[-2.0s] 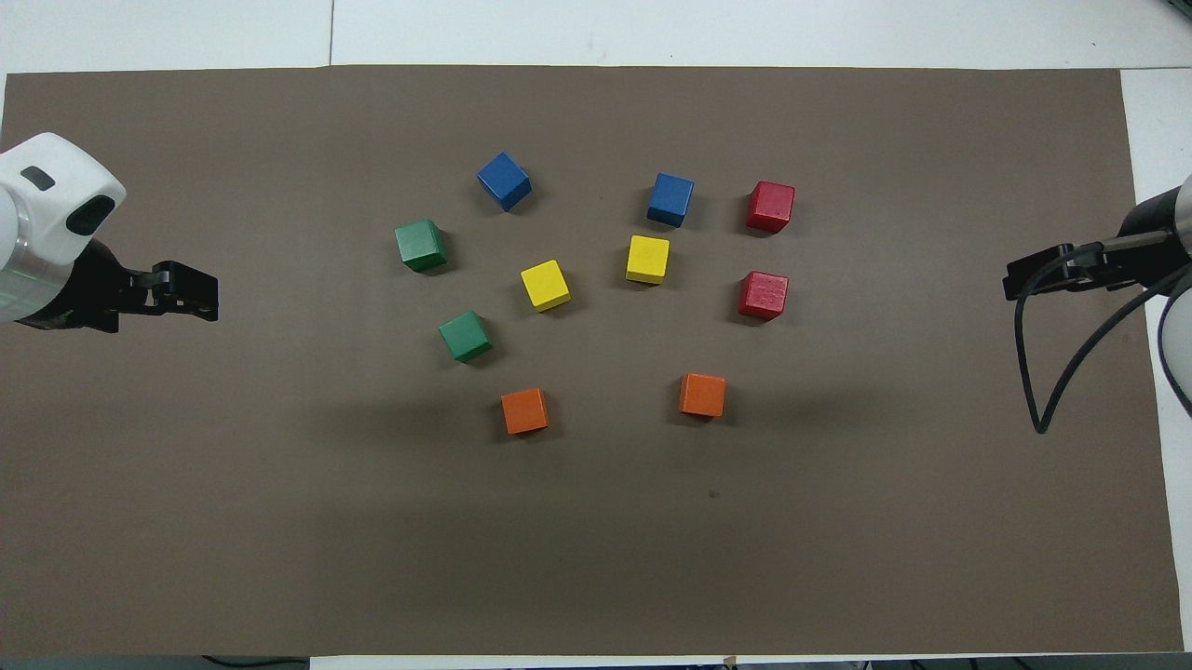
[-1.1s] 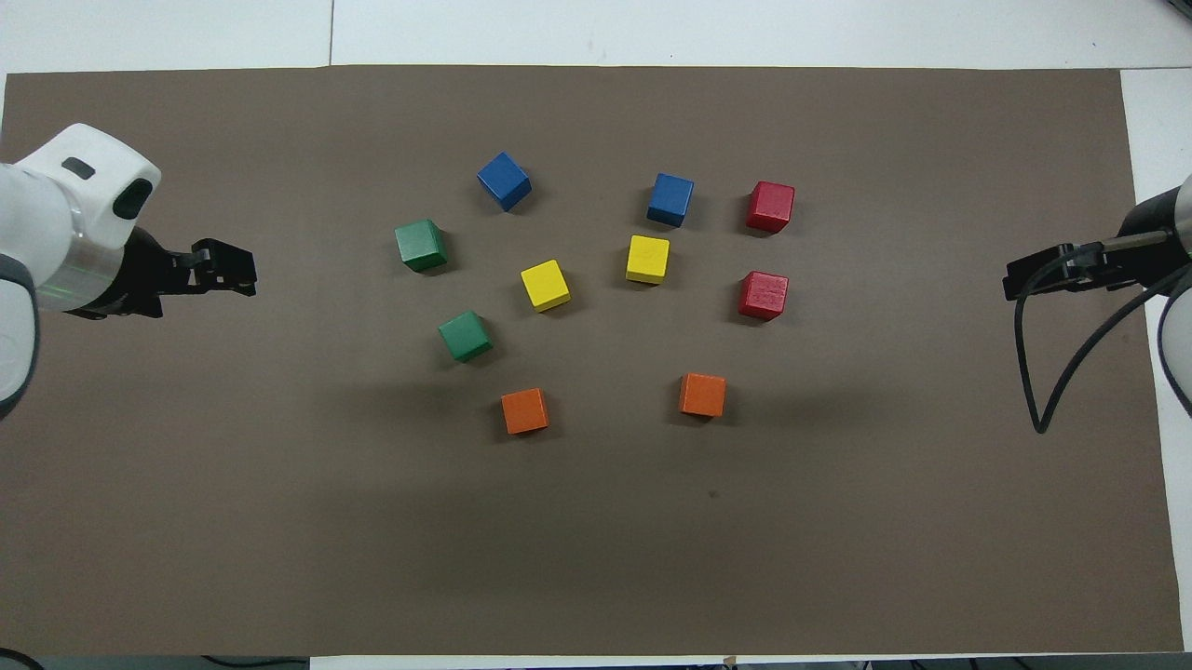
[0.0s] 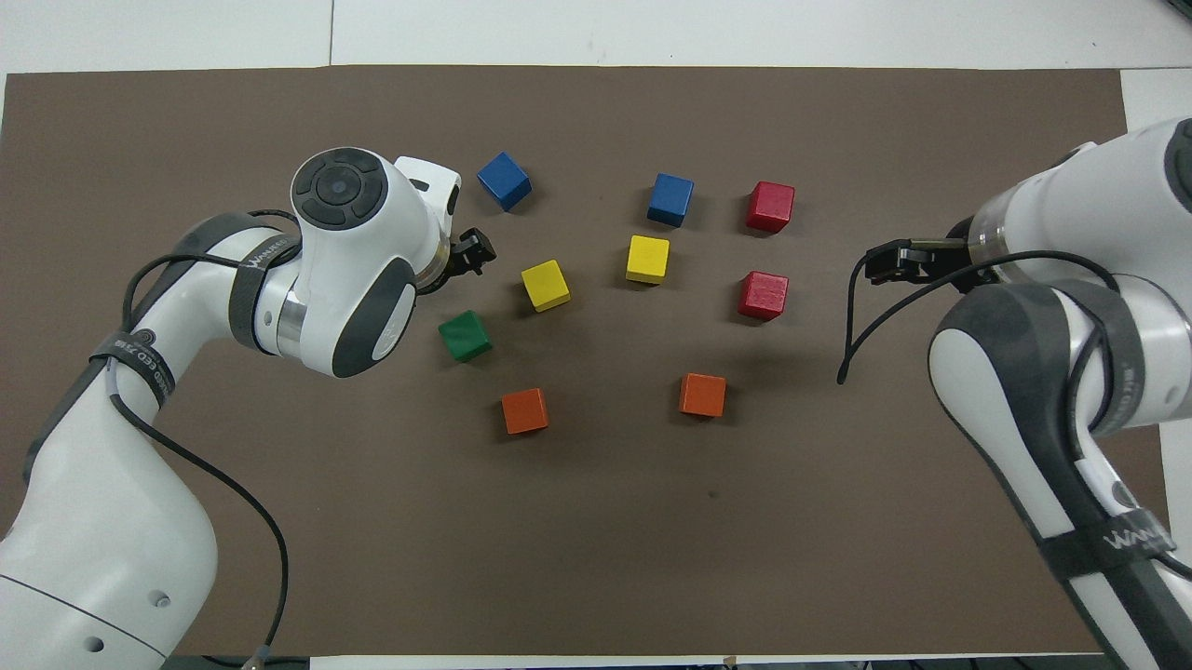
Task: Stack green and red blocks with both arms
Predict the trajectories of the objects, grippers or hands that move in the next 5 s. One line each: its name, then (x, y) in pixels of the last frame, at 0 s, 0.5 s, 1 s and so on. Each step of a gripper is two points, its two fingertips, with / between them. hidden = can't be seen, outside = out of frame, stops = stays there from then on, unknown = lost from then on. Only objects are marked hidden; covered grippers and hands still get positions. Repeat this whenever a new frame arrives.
green block: (466, 335) (466, 335) (463, 336) (429, 339) (207, 337) (210, 335) (212, 330) (216, 324) stops
red block: (762, 296) (762, 296) (762, 296) (762, 296) (762, 296) (762, 296) (762, 296) (834, 274) (914, 278) (926, 289) (938, 290)
robot's left gripper: (472, 265)/(411, 296) (480, 286)/(422, 316) (495, 299)/(444, 332) (447, 311)/(413, 332) (229, 317)/(186, 321) (238, 317)/(200, 316) (240, 309)/(202, 310) (241, 301)/(203, 305) (251, 306)/(206, 312) (283, 242)/(216, 263) (438, 221)/(374, 244)
robot's right gripper: (961, 283)/(879, 275) (872, 281)/(802, 263) (814, 292)/(747, 279) (807, 292)/(742, 280) (806, 295)/(741, 286) (784, 301)/(740, 297) (780, 301)/(743, 298) (856, 279)/(817, 276) (932, 283)/(893, 282) (941, 292)/(903, 292) (955, 295)/(918, 295)

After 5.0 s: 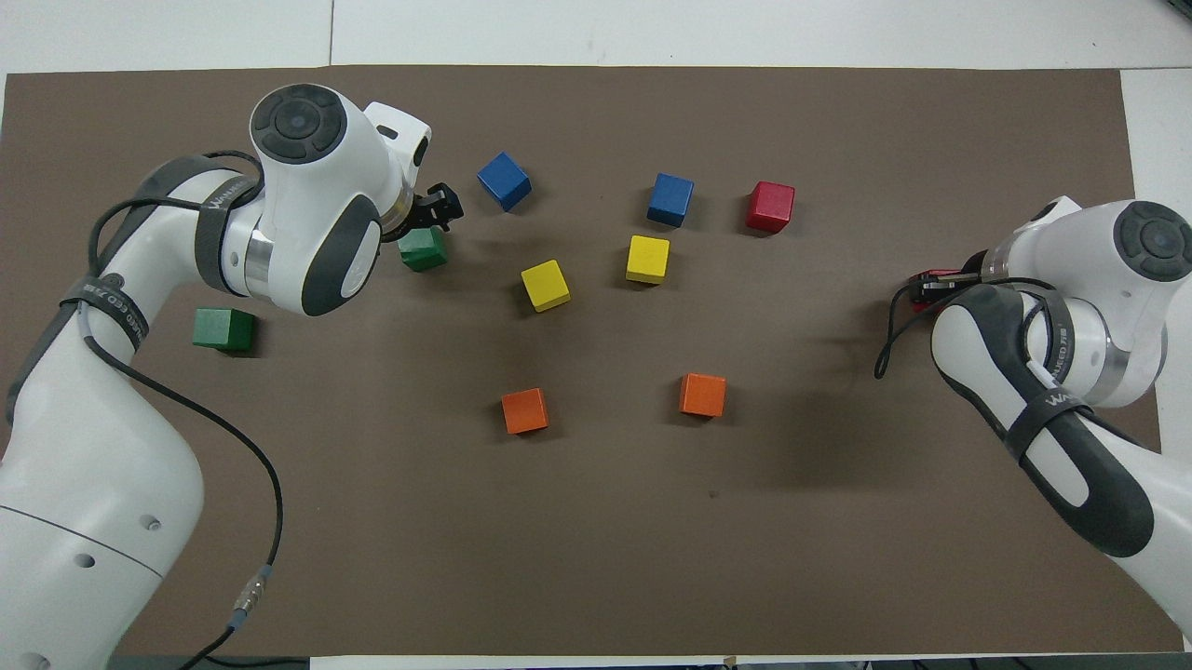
green block: (421, 246) (421, 246) (402, 253) (317, 279) (199, 333) (187, 331) (198, 323) stops
red block: (771, 207) (771, 207) (771, 207) (771, 207) hidden hidden hidden hidden hidden (962, 282) (963, 285)
robot's left gripper: (439, 220)/(375, 244) (440, 216)/(379, 238) (444, 242)/(400, 262) (305, 282)/(263, 291) (206, 351)/(164, 351) (209, 337)/(167, 336) (219, 328)/(179, 327) (221, 327)/(181, 326) (228, 331)/(171, 330) (190, 308)/(113, 307) (178, 316)/(92, 312)
robot's right gripper: (955, 295)/(918, 295) (970, 290)/(909, 291) (1036, 248)/(958, 255) (917, 228)/(841, 220) (813, 197)/(746, 186) (805, 188)/(741, 177) (800, 200)/(738, 190) (784, 207)/(749, 202) (862, 210)/(821, 210) (985, 281)/(944, 281) (973, 280)/(934, 281)

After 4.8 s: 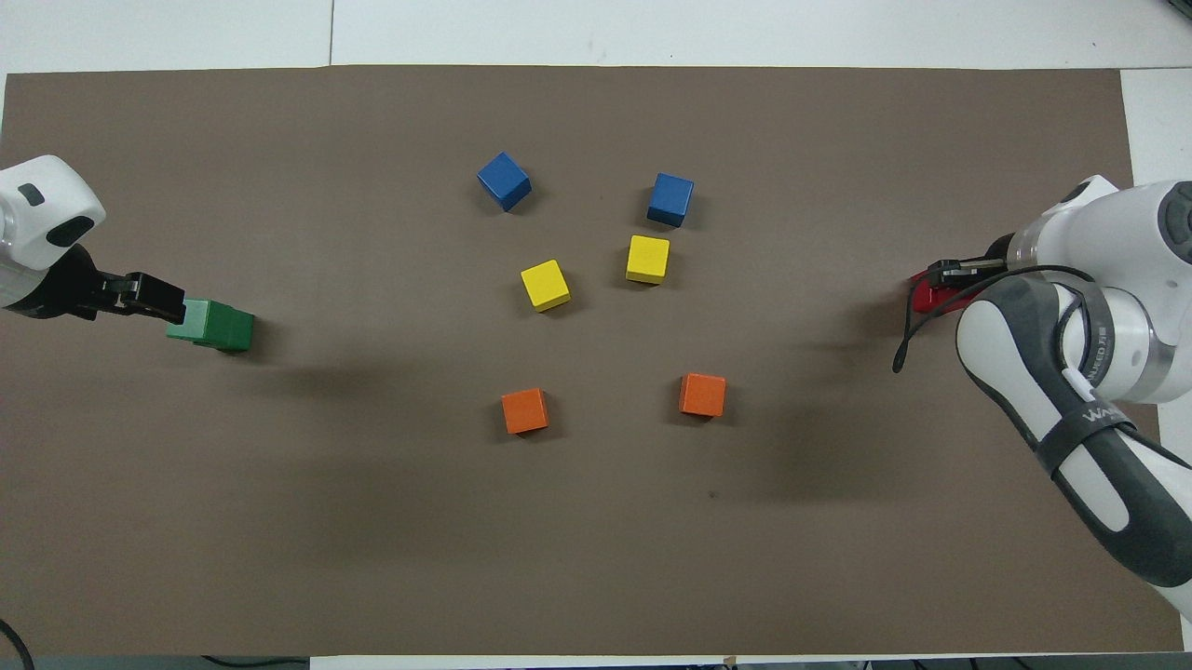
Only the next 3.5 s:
robot's left gripper: (173, 311)/(90, 309) (198, 325)/(109, 326) (184, 328)/(94, 332) (176, 328)/(86, 334) (179, 319)/(87, 326) (161, 314)/(64, 321) stops
robot's right gripper: (977, 281)/(937, 281) (973, 280)/(934, 280) (991, 279)/(924, 280) (1068, 251)/(982, 256) (1107, 298)/(1014, 305) (1105, 307)/(1013, 313) (1111, 305)/(1017, 312) (1118, 299)/(1022, 307)

